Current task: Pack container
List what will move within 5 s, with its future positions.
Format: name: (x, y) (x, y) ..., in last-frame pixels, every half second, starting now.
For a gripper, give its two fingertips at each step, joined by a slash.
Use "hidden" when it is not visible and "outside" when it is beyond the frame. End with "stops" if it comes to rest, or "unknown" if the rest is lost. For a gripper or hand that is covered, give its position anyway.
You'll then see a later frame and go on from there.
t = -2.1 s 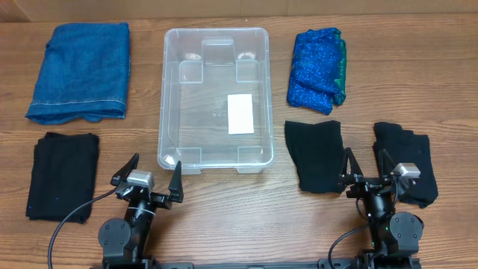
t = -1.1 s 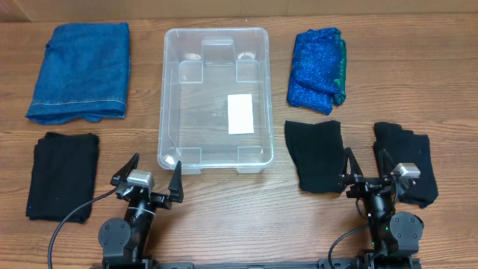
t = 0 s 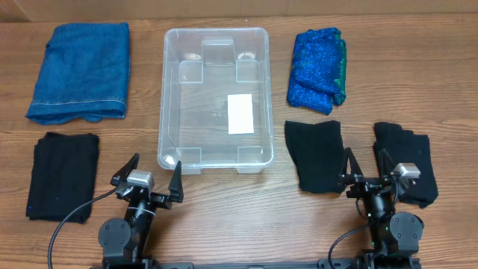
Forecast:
robot's right gripper: (347, 149)/(379, 151) (347, 149)/(379, 151) (347, 149)/(379, 151) (349, 146)/(383, 146) (350, 144)/(388, 136) (344, 70)/(384, 68) (338, 27)/(371, 28) (355, 31)/(386, 35) (337, 53)/(361, 61) (332, 62)/(354, 71) (330, 65)/(352, 74)

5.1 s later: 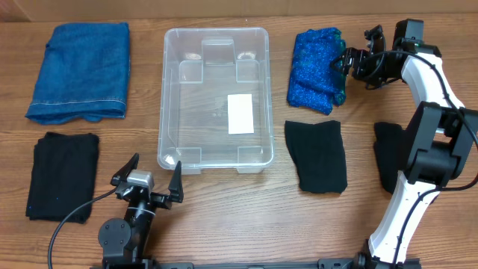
blue sequined garment: (317, 70) (317, 70) (317, 70) (317, 70) (317, 70) (314, 69) (310, 68) (305, 67) (306, 67) (310, 68) (290, 56)
robot's right gripper: (330, 66)/(352, 75) (330, 67)/(352, 76) (329, 68)/(350, 77) (329, 65)/(350, 75) (322, 72)/(342, 81) (317, 69)/(337, 79) (313, 69)/(331, 78) (319, 77)/(323, 79) (312, 73)/(312, 74) (328, 62)/(328, 63) (326, 37)/(326, 38)

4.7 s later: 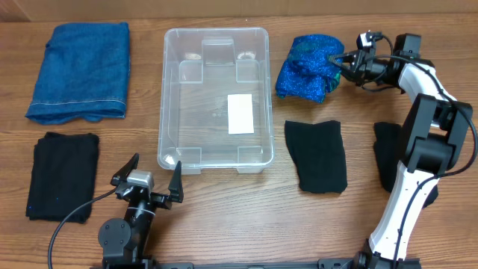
blue sequined garment: (311, 67) (276, 49) (235, 54) (216, 62) (208, 67) (198, 77) (196, 89) (207, 95) (211, 96) stops
robot's right gripper: (328, 60)/(328, 61) (306, 26)/(306, 27) (236, 52)/(238, 52) (223, 57)/(224, 57) (216, 65)/(218, 65) (200, 73)/(201, 73) (190, 79)/(204, 79) (206, 75)/(231, 76) (237, 69)/(247, 68) (235, 81)/(237, 80) (240, 85)/(241, 85)

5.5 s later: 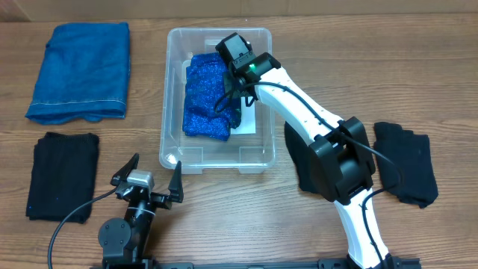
robot's right gripper: (240, 87)/(241, 86) (226, 90)/(228, 90) (220, 90)/(222, 90) (238, 84)/(239, 84) (240, 86)/(241, 86) (235, 92)/(236, 92) (226, 93)/(227, 93) (224, 78)/(243, 77) (270, 46)/(310, 49) (325, 78)/(369, 84) (341, 143)/(380, 153)

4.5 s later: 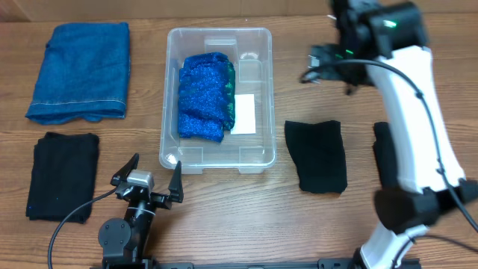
folded black garment: (317, 155) (317, 155) (317, 155) (318, 153) (320, 139) (322, 126) (324, 86) (309, 42) (267, 51) (240, 60) (237, 68)
robot's right gripper: (325, 78)/(369, 84) (341, 143)/(380, 153) (325, 160)/(351, 169) (321, 163)/(346, 172) (322, 165)/(336, 170) (327, 160)/(328, 160) (340, 85)/(340, 86) (302, 41)/(303, 42) (254, 56)/(255, 56) (244, 69)/(245, 69) (243, 73)/(245, 74)

